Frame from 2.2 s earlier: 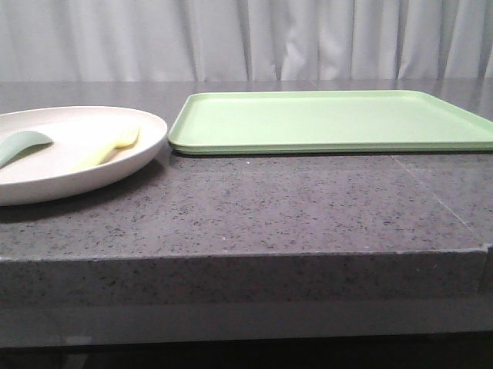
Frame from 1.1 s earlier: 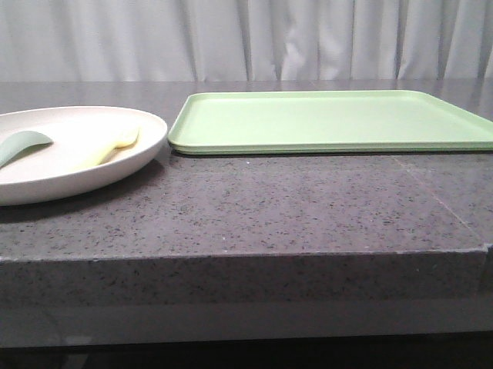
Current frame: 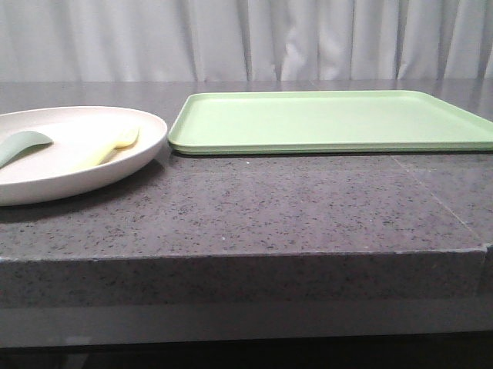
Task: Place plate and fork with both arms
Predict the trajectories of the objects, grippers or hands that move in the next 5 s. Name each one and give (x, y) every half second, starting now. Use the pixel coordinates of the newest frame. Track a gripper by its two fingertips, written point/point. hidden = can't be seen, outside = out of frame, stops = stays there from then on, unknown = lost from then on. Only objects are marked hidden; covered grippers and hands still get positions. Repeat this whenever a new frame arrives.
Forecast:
pale pink plate: (65, 155) (65, 155) (65, 155) (65, 155) (65, 155) (65, 155) (65, 155) (69, 153) (77, 108) (100, 70) (202, 69)
yellow fork: (107, 148) (107, 148) (107, 148) (107, 148) (107, 148) (107, 148) (107, 148) (112, 148) (123, 108) (151, 74) (254, 69)
grey-green spoon: (17, 148) (17, 148) (17, 148) (17, 148) (17, 148) (17, 148) (17, 148) (22, 147) (30, 104) (57, 69) (169, 71)
robot's left gripper: outside outside outside outside outside outside outside outside outside outside (117, 67)/(119, 66)

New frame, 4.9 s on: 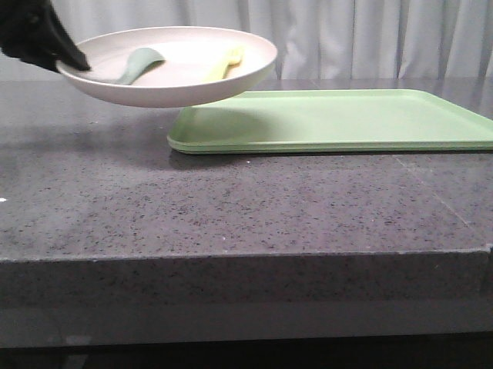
pale pink plate: (167, 66) (301, 78) (318, 91) (319, 106) (319, 111) stops
yellow fork: (223, 65) (343, 79) (357, 92) (357, 106) (357, 111) stops
grey-green spoon: (136, 67) (264, 82) (281, 94) (283, 105) stops
robot's left gripper: (73, 66)/(75, 65) (213, 82)/(215, 81) (233, 99)/(235, 97) (230, 101)/(237, 96) (207, 78)/(232, 62) outside outside outside outside stops
robot's right gripper: outside outside outside outside outside outside outside outside outside (397, 14)/(451, 25) (326, 81)/(369, 88)

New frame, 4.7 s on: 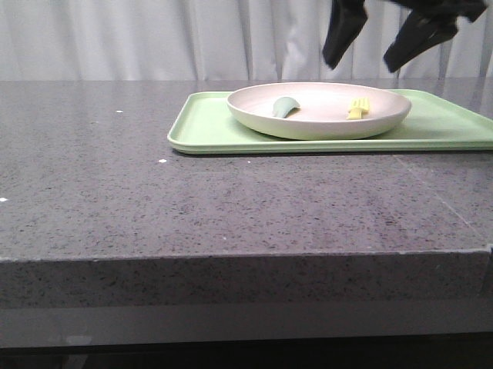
yellow fork: (357, 111) (357, 111) (357, 111) (351, 109) (351, 89) (431, 48) (439, 93) (439, 112) (438, 121) stops
robot's right gripper: (341, 54)/(387, 62) (332, 95)/(375, 102) (335, 105)/(369, 111) (348, 110)/(356, 111) (350, 95)/(358, 96) (432, 46)/(440, 47) (440, 103)/(448, 103) (437, 112)/(452, 113) (440, 75)/(467, 76) outside outside

